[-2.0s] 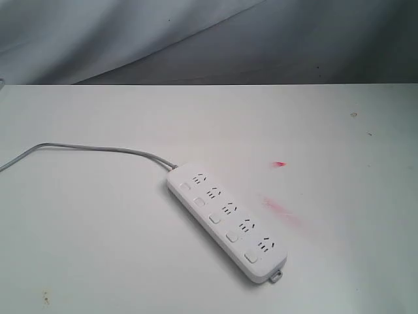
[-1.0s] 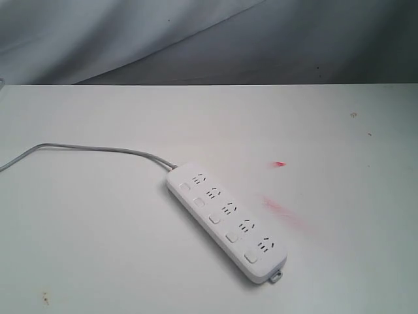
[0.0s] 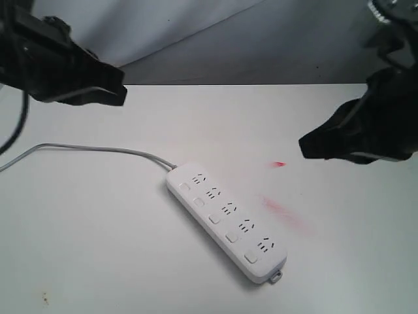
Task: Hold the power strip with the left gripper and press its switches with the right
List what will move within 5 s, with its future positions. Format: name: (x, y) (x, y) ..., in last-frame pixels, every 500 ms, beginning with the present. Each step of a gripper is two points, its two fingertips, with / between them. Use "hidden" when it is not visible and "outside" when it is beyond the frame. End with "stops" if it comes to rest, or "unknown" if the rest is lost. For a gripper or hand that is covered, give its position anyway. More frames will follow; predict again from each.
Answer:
robot's left gripper: (158, 110)/(158, 110) (182, 160)/(182, 160) (223, 194)/(223, 194) (217, 193)/(217, 193) (215, 201)/(215, 201) (216, 201)/(216, 201) (215, 201)/(215, 201) (216, 200)/(216, 200) (215, 199)/(215, 199) (214, 200)/(214, 200) (212, 202)/(212, 202)
robot's right gripper: (303, 148)/(303, 148) (265, 206)/(265, 206) (253, 237)/(253, 237) (252, 258)/(252, 258) (251, 258)/(251, 258) (248, 257)/(248, 257) (246, 266)/(246, 266) (230, 256)/(230, 256) (229, 212)/(229, 212) (230, 221)/(230, 221) (220, 233)/(220, 233)

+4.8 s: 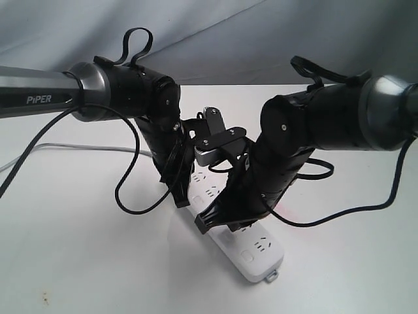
robot's right gripper: (228, 226)/(228, 226) (227, 233)/(227, 233) (227, 239)/(227, 239) (227, 241)/(227, 241) (229, 246)/(229, 246) (229, 248)/(229, 248) (227, 245)/(227, 245) (225, 242)/(225, 242) (229, 246)/(229, 246) (230, 246)/(230, 246) (239, 233)/(239, 233)

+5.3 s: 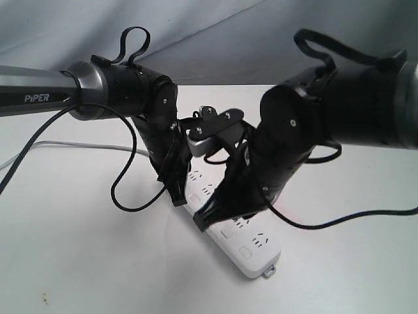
robot's right gripper: (229, 213)/(229, 213) (220, 239)/(220, 239) (221, 228)/(221, 228) (222, 231)/(222, 231) (223, 239)/(223, 239) (222, 247)/(222, 247) (226, 248)/(226, 248) (225, 250)/(225, 250) (225, 248)/(225, 248) (229, 246)/(229, 246) (229, 235)/(229, 235)

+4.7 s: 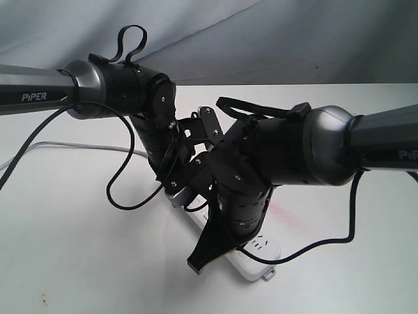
robot's right gripper: (229, 246)/(229, 246) (229, 234)/(229, 234) (218, 235)/(218, 235) (222, 238)/(222, 238) (211, 207)/(211, 207) (207, 214)/(207, 214) (208, 217)/(208, 217) (206, 215)/(206, 215) (206, 218)/(206, 218) (207, 227)/(207, 227) (205, 228)/(205, 228)

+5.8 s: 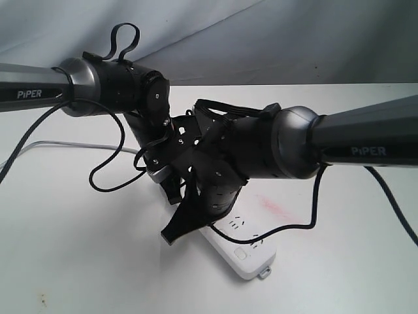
robot's left gripper: (207, 200)/(207, 200) (209, 203)/(209, 203) (209, 204)/(209, 204) (208, 201)/(208, 201) (207, 203)/(207, 203) (208, 204)/(208, 204) (215, 202)/(215, 202) (208, 120)/(208, 120) (113, 67)/(113, 67) outside outside
robot's right gripper: (203, 229)/(203, 229) (196, 215)/(196, 215) (201, 208)/(201, 208) (199, 216)/(199, 216) (195, 223)/(195, 223) (202, 180)/(202, 180) (272, 195)/(272, 195) (383, 178)/(383, 178) outside outside outside

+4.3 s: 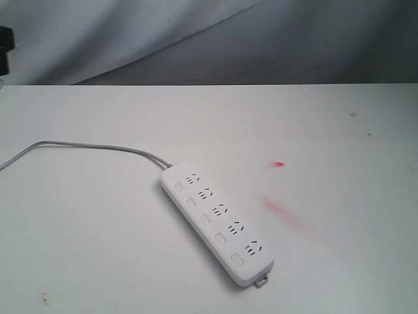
robot's left gripper: (46, 35)/(46, 35) outside outside outside outside outside outside outside outside stops

